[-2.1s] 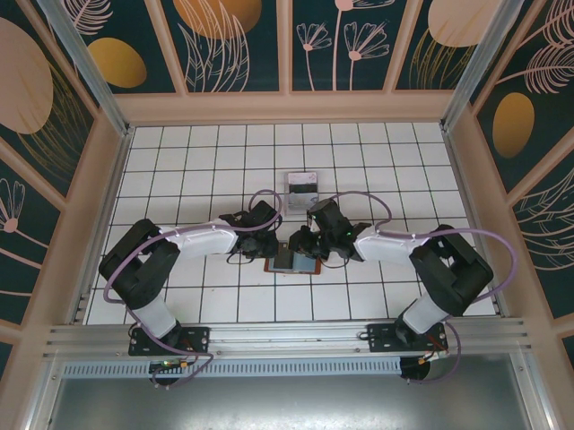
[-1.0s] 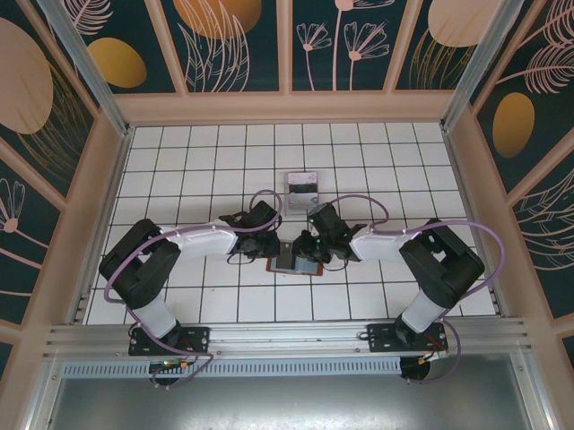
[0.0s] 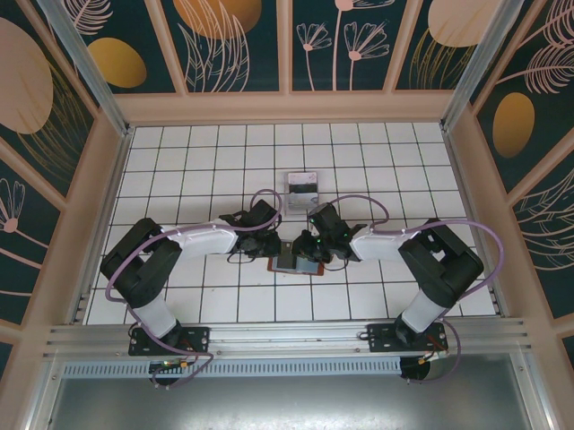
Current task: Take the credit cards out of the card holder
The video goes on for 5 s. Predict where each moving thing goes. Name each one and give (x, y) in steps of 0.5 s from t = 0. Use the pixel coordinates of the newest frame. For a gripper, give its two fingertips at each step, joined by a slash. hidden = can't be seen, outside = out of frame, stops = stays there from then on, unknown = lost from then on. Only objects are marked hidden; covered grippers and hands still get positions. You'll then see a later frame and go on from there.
black credit card: (287, 255) (289, 255) (294, 254) (308, 251) (313, 226) (310, 209) (307, 195) (304, 188) stops
left gripper: (278, 254)/(281, 248) (279, 254)/(281, 248) (280, 254)/(283, 248) (280, 256)/(283, 250) (283, 260)/(285, 253) (281, 261)/(283, 254) (280, 257)/(282, 249) (271, 251)/(272, 244) (264, 250)/(265, 243) stops
right gripper: (293, 248)/(294, 254) (297, 248)/(298, 254) (302, 246)/(303, 252) (313, 243)/(314, 248) (317, 220)/(317, 226) (310, 208)/(312, 211) (309, 194)/(310, 198) (305, 185)/(306, 190) (302, 183)/(303, 188) stops

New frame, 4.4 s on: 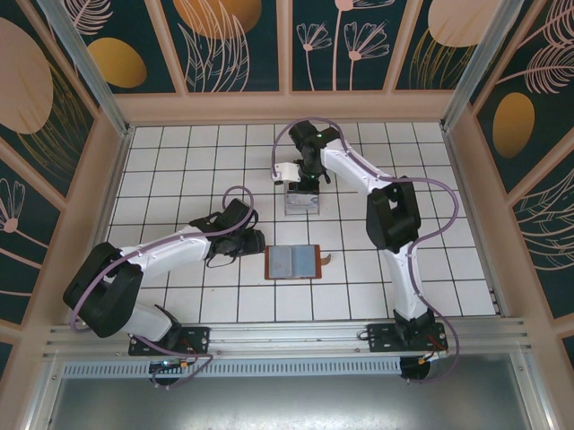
left gripper: (264, 250)/(265, 243) (264, 250)/(265, 243) (264, 250)/(265, 243) (264, 250)/(265, 243) (264, 247)/(265, 240) (253, 238)/(253, 231) (242, 229)/(242, 221) stops
right gripper: (302, 185)/(303, 189) (302, 182)/(303, 188) (301, 180)/(302, 187) (300, 181)/(301, 189) (294, 191)/(297, 199) (282, 212)/(285, 221) (270, 234)/(273, 243) (265, 250)/(269, 258) (265, 253)/(268, 261) (269, 257)/(272, 262) (280, 259)/(284, 262)

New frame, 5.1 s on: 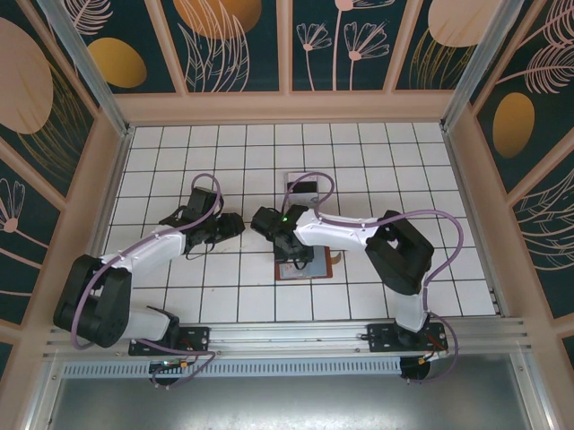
left gripper: (243, 230)/(243, 223) (252, 231)/(252, 224) (272, 248)/(273, 241) (283, 262)/(284, 255) (285, 264)/(286, 257) stops
right gripper: (283, 259)/(287, 262) (300, 260)/(306, 263) (305, 251)/(310, 257) (296, 250)/(300, 257) (296, 251)/(298, 258) (295, 251)/(297, 258) (293, 252)/(295, 258) (295, 252)/(297, 258) stops

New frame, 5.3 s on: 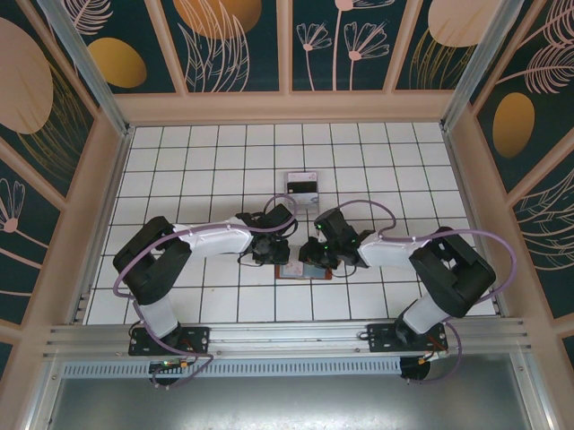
brown card holder: (303, 262) (303, 262) (303, 262) (302, 262) (297, 262) (291, 262) stops
white patterned credit card: (294, 262) (297, 261) (301, 260) (304, 260) (309, 246) (315, 233) (317, 218) (316, 202) (314, 186) (309, 169) (304, 167)
left gripper: (287, 263)/(289, 257) (287, 264)/(289, 257) (287, 264)/(289, 258) (287, 264)/(289, 258) (280, 266)/(282, 259) (274, 267)/(275, 260) (269, 266)/(271, 259) (267, 263)/(268, 256) stops
right gripper: (300, 254)/(300, 260) (303, 254)/(304, 260) (307, 254)/(308, 259) (311, 254)/(312, 259) (315, 240)/(316, 245) (319, 227)/(320, 232) (319, 214)/(321, 219) (318, 202)/(321, 206) (316, 187)/(318, 191) (311, 169)/(313, 173) (306, 167)/(308, 170)

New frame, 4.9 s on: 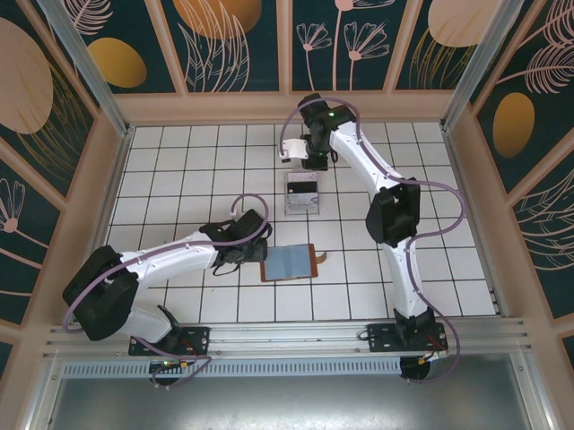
white patterned credit card: (304, 166) (302, 173) (302, 175) stops
left gripper: (265, 260)/(267, 253) (268, 259)/(270, 252) (269, 259)/(270, 252) (269, 259)/(271, 252) (270, 259)/(272, 252) (270, 258)/(272, 251) (259, 248)/(264, 227) (216, 234)/(239, 210) (156, 219)/(203, 201) (138, 211)/(184, 193) (139, 207)/(183, 193)
right gripper: (307, 166)/(309, 169) (304, 170)/(306, 174) (302, 172)/(304, 175) (300, 173)/(302, 177) (300, 175)/(301, 180) (301, 176)/(301, 185) (307, 179)/(315, 192) (326, 191)/(346, 201) (352, 206)/(387, 211) (372, 201)/(424, 209) (380, 195)/(427, 203)

